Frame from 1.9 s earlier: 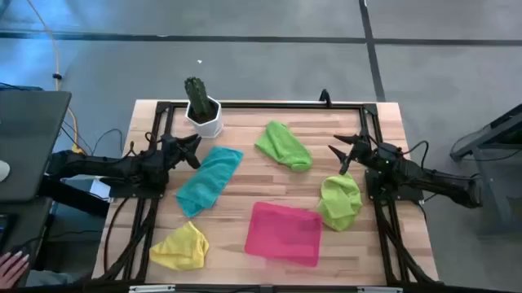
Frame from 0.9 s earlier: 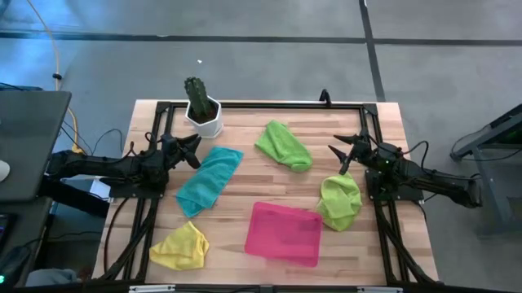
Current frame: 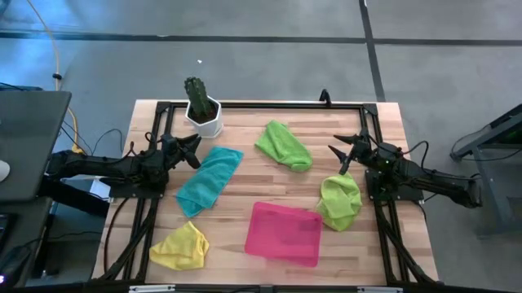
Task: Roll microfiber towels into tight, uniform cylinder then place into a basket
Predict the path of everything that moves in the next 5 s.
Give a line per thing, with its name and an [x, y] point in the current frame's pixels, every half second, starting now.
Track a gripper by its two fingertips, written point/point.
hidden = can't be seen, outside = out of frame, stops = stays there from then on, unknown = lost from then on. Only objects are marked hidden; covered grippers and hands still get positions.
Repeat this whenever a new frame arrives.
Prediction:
robot's left gripper: [199, 135]/[202, 137] [199, 135]/[202, 137] [199, 135]/[202, 137] [199, 135]/[202, 137] [202, 134]/[204, 137] [203, 141]/[204, 145] [207, 147]/[207, 152] [230, 155]/[230, 161] [255, 160]/[255, 165] [257, 163]/[258, 167] [256, 164]/[257, 168]
robot's right gripper: [328, 145]/[333, 136] [328, 145]/[333, 136] [328, 145]/[333, 136] [328, 145]/[333, 136] [328, 146]/[333, 136] [331, 151]/[334, 139] [342, 148]/[344, 136] [343, 136]/[347, 126] [333, 134]/[335, 124] [315, 158]/[318, 152] [325, 192]/[329, 186]

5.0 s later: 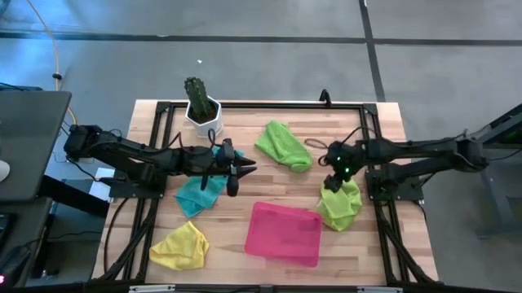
teal towel: [209, 181] [209, 181] [208, 181] [188, 190] [181, 191] stops
pink basket: [284, 234] [284, 234] [284, 234] [284, 234] [284, 234] [284, 234] [284, 231] [284, 227] [284, 224] [271, 198] [261, 186]
robot's left gripper: [257, 164]/[257, 168] [242, 174]/[243, 178] [216, 177]/[219, 180] [192, 189]/[195, 192] [189, 187]/[192, 190] [230, 198]/[231, 202] [261, 192]/[262, 197] [267, 198]/[267, 206] [266, 194]/[266, 196] [246, 182]/[246, 182] [222, 173]/[222, 173]
robot's right gripper: [325, 190]/[330, 185] [316, 198]/[319, 192] [306, 193]/[307, 185] [306, 193]/[307, 185] [306, 193]/[307, 185] [305, 193]/[306, 185] [305, 195]/[306, 187] [306, 199]/[306, 190] [306, 197]/[307, 188] [307, 197]/[308, 189] [304, 167]/[309, 159]

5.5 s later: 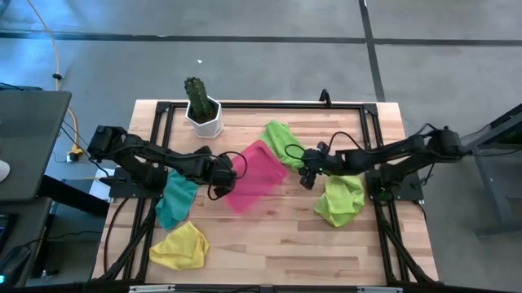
pink basket: [251, 177] [251, 176] [253, 175] [264, 172] [266, 165] [268, 157] [270, 153] [271, 155] [273, 152] stops
green towel: [284, 146] [284, 148] [292, 165] [311, 198] [308, 200] [306, 198] [304, 206] stops
robot's left gripper: [220, 168]/[220, 169] [219, 168]/[219, 169] [219, 168]/[219, 168] [238, 159]/[238, 159] [237, 149]/[237, 149] [244, 136]/[244, 137] [244, 133]/[244, 134] [246, 136]/[246, 136] [247, 138]/[247, 138] [251, 135]/[252, 137] [252, 133]/[253, 138]
robot's right gripper: [297, 167]/[301, 159] [294, 161]/[298, 154] [298, 193]/[300, 185] [311, 222]/[308, 213] [306, 204]/[304, 194] [304, 191]/[305, 181] [300, 208]/[298, 198] [294, 201]/[292, 191] [288, 186]/[288, 175] [288, 173]/[289, 163] [290, 175]/[290, 165]

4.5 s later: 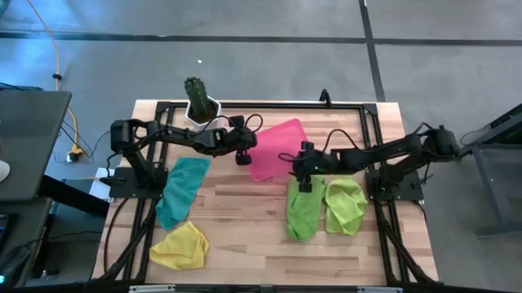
pink basket: [277, 151] [275, 153] [274, 154] [277, 149] [285, 136] [292, 127] [292, 133] stops
robot's left gripper: [251, 135]/[252, 137] [252, 133]/[253, 138] [264, 140]/[266, 146] [240, 168]/[242, 174] [232, 171]/[235, 177] [232, 170]/[235, 177] [232, 170]/[235, 176] [232, 170]/[235, 176] [233, 164]/[235, 170] [233, 163]/[235, 169] [241, 174]/[243, 180]
robot's right gripper: [288, 173]/[289, 163] [290, 175]/[290, 165] [293, 174]/[293, 164] [300, 170]/[300, 165] [303, 160]/[303, 160] [309, 150]/[309, 149] [310, 158]/[310, 156] [312, 158]/[312, 153] [313, 151]/[314, 146] [317, 194]/[317, 189] [312, 210]/[312, 205]

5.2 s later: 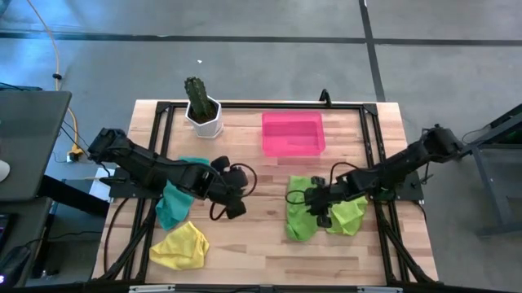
green towel: [304, 207] [303, 207] [284, 203] [284, 203] [284, 203] [284, 203] [284, 203] [277, 203] [270, 204] [256, 207] [254, 206]
robot's left gripper: [243, 183]/[245, 189] [247, 207]/[249, 215] [246, 211]/[248, 219] [252, 214]/[253, 221] [268, 227]/[267, 233] [273, 231]/[271, 237] [270, 233]/[268, 239] [269, 230]/[269, 231] [264, 198]/[264, 198] [258, 181]/[258, 182] [275, 185]/[275, 185]
robot's right gripper: [305, 211]/[304, 205] [297, 209]/[297, 204] [278, 204]/[278, 199] [281, 221]/[280, 215] [302, 240]/[301, 234] [311, 240]/[309, 234] [311, 240]/[310, 234] [312, 238]/[310, 233] [298, 204]/[299, 197] [281, 198]/[282, 191] [277, 185]/[279, 179]

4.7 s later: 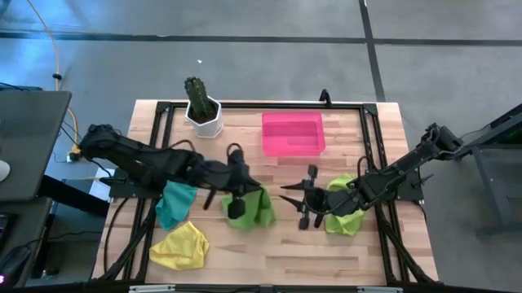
green towel: [250, 208] [256, 205] [257, 204] [258, 203] [259, 203] [259, 202] [261, 200] [260, 205] [259, 208] [259, 209] [261, 213]
robot's left gripper: [264, 187]/[264, 187] [277, 182]/[277, 182] [275, 180]/[275, 180] [274, 180]/[274, 180] [274, 179]/[274, 179] [274, 179]/[274, 179] [274, 179]/[274, 179] [270, 199]/[270, 199] [262, 204]/[262, 204] [265, 202]/[265, 202] [267, 194]/[267, 194]
robot's right gripper: [279, 194]/[280, 187] [278, 180]/[280, 174] [283, 186]/[285, 180] [283, 183]/[284, 177] [280, 188]/[283, 177] [279, 190]/[282, 179] [288, 191]/[291, 181] [289, 195]/[290, 184] [273, 205]/[272, 193] [270, 217]/[266, 206] [278, 225]/[273, 215]

